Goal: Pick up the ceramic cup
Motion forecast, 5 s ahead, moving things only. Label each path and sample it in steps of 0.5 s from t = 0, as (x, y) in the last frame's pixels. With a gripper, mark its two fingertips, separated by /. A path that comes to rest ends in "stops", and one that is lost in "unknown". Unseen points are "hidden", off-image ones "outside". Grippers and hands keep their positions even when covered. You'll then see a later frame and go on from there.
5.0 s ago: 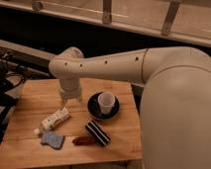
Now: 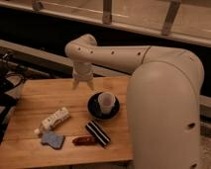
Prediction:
robot's right gripper: (74, 89)/(93, 89) (73, 88)/(91, 88) (81, 87)/(100, 89) (91, 88)/(109, 92) (86, 88)/(104, 92) (93, 94)/(110, 98) (89, 91)/(107, 95) (87, 91)/(105, 94) (91, 94)/(108, 97) (92, 98)/(108, 102) (90, 95)/(107, 100)

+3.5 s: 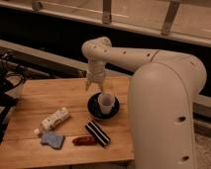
robot's right gripper: (87, 91)/(105, 94) (91, 94)/(108, 97) (92, 98)/(108, 102) (90, 95)/(107, 100) (88, 91)/(106, 95) (89, 88)/(106, 92) (94, 91)/(112, 96) (89, 90)/(106, 95) (89, 96)/(106, 101) (92, 100)/(108, 107) (90, 99)/(108, 106)

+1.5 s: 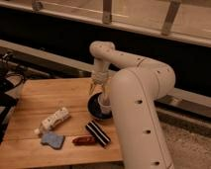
robot's right gripper: (90, 95)/(107, 100) (88, 91)/(106, 95) (89, 88)/(106, 92) (94, 91)/(112, 96) (89, 90)/(106, 95) (89, 96)/(106, 101) (92, 100)/(108, 107) (90, 99)/(108, 106) (90, 95)/(107, 102) (84, 88)/(110, 97) (86, 87)/(112, 96)

